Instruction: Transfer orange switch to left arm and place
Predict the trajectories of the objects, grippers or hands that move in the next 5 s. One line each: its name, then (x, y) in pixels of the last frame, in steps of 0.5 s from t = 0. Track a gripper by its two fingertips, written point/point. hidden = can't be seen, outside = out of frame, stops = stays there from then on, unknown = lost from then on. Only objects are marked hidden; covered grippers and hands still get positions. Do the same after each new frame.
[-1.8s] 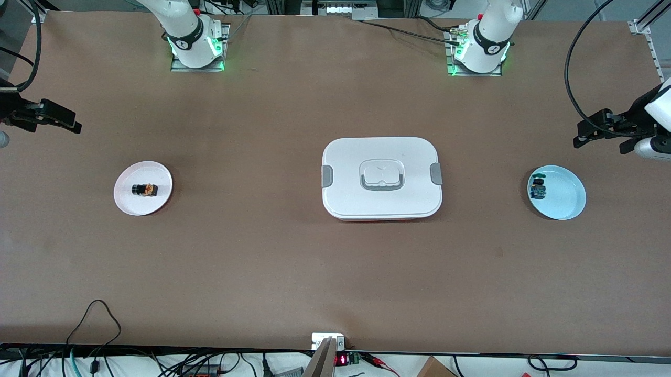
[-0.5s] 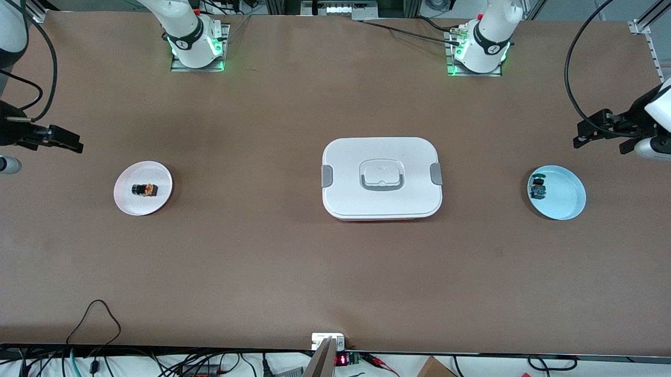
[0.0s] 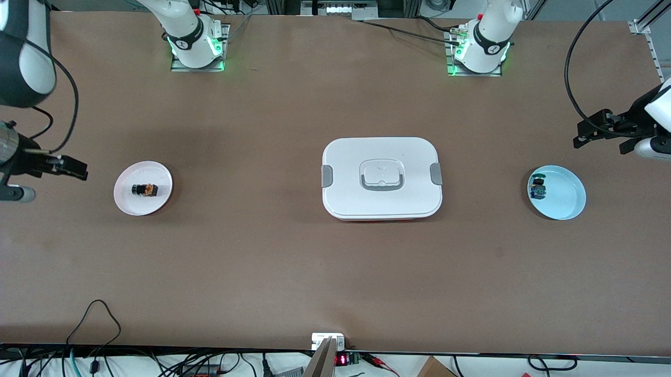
robot's right gripper: (42, 173)/(83, 176) (64, 192)/(102, 195) (85, 193)/(117, 196) (108, 193)/(137, 196) (120, 191)/(148, 194) (126, 189)/(152, 192) (129, 189)/(155, 190) (131, 189)/(157, 190) (134, 190)/(154, 189) (129, 195)/(150, 191) (118, 201)/(141, 196)

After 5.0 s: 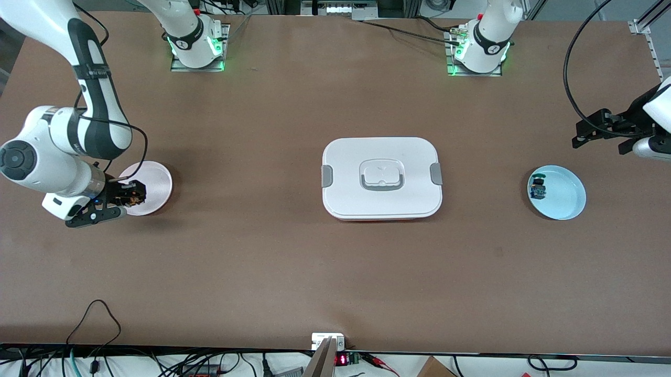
orange and black switch: (133, 192) (150, 193) (203, 182) (264, 160) (322, 145) (365, 140) (382, 141) (389, 144) (389, 147) stops
robot's left gripper: (575, 144)/(617, 150) (576, 144)/(619, 150) (574, 144)/(617, 151) (558, 142)/(600, 151) (548, 128)/(577, 139) (513, 116)/(510, 129) (425, 107)/(428, 119) (390, 105)/(398, 119) (390, 120)/(395, 131) (388, 126)/(391, 134) (386, 131)/(388, 137)
robot's right gripper: (118, 201)/(141, 196) (123, 207)/(150, 197) (186, 201)/(209, 183) (265, 170)/(278, 140) (322, 166)/(330, 129) (372, 159)/(374, 122) (387, 158)/(387, 122) (394, 161)/(397, 126) stops

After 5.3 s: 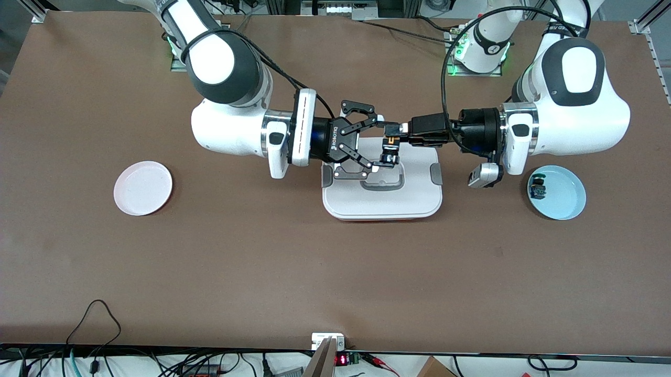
orange and black switch: (390, 150) (393, 151) (420, 153) (469, 157) (524, 165) (546, 177) (556, 188) (564, 198) stops
robot's left gripper: (386, 131)/(388, 137) (388, 133)/(389, 138) (412, 134)/(414, 141) (465, 144)/(471, 149) (522, 155)/(535, 159) (562, 177)/(576, 179) (562, 190)/(575, 192) (559, 192)/(571, 195) (556, 194)/(580, 198) (577, 211)/(611, 216) (581, 202)/(619, 210)
robot's right gripper: (395, 163)/(398, 128) (395, 165)/(400, 117) (374, 180)/(379, 130) (336, 194)/(340, 146) (278, 199)/(277, 156) (242, 205)/(247, 170) (197, 203)/(214, 182) (142, 189)/(174, 182) (82, 181)/(122, 178) (30, 156)/(71, 158) (29, 149)/(72, 152)

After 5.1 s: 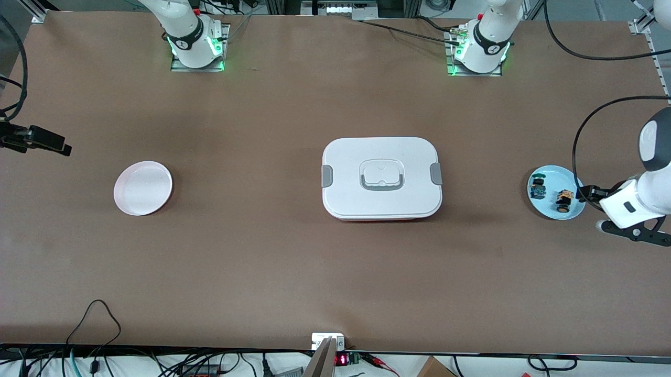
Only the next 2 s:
robot's left gripper: (583, 198)/(622, 207) (570, 183)/(614, 193) (583, 155)/(624, 161) (573, 141)/(613, 144) (576, 138)/(616, 140)
robot's right gripper: (28, 149)/(68, 152) (32, 135)/(71, 138) (35, 135)/(76, 138) (26, 133)/(68, 135) (22, 129)/(65, 131)

